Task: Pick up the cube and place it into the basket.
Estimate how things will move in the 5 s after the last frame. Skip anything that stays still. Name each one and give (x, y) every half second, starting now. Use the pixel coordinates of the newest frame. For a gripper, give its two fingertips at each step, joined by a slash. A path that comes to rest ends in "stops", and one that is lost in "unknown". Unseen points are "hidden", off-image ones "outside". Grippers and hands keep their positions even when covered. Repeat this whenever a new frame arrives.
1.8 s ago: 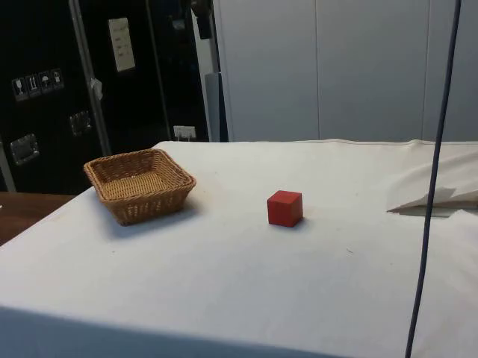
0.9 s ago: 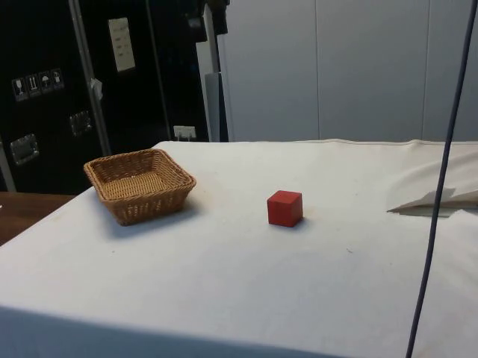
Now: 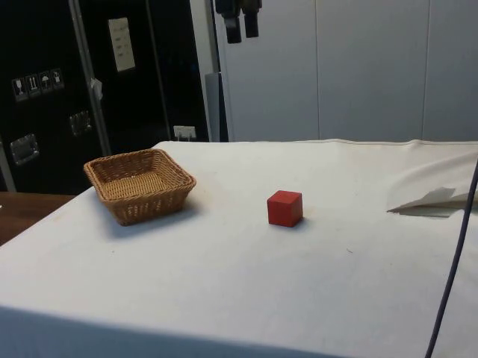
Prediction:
black robot gripper: (235, 41)/(252, 35) (256, 51)/(272, 41) (265, 71)/(281, 61) (274, 92)/(291, 81) (276, 111)/(294, 99) (277, 134)/(295, 119) (275, 161)/(294, 144) (271, 187)/(290, 168) (272, 203)/(290, 182) (275, 212)/(293, 189) (275, 220)/(293, 197)

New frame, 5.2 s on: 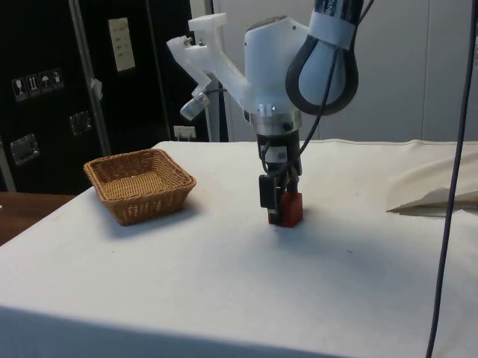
red cube: (285, 208) (286, 207) (283, 203) (279, 176) (275, 149) (274, 137) (253, 136) (226, 136) (197, 131) (172, 133) (149, 143)
black robot gripper: (275, 222)/(292, 198) (278, 221)/(290, 201) (274, 216)/(287, 196) (270, 189)/(284, 172) (266, 161)/(281, 147) (265, 150)/(280, 136) (243, 150)/(259, 135) (215, 149)/(232, 135) (186, 144)/(204, 130) (160, 146)/(179, 132) (138, 154)/(157, 141)

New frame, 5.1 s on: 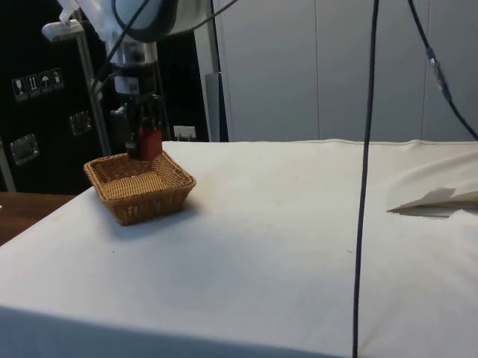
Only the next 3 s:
red cube: (145, 145) (137, 160) (136, 174) (135, 184) stops
black robot gripper: (133, 156)/(152, 142) (126, 172)/(145, 157) (125, 181)/(144, 165) (122, 175)/(144, 160) (118, 157)/(141, 143) (113, 138)/(139, 126) (111, 127)/(137, 116)

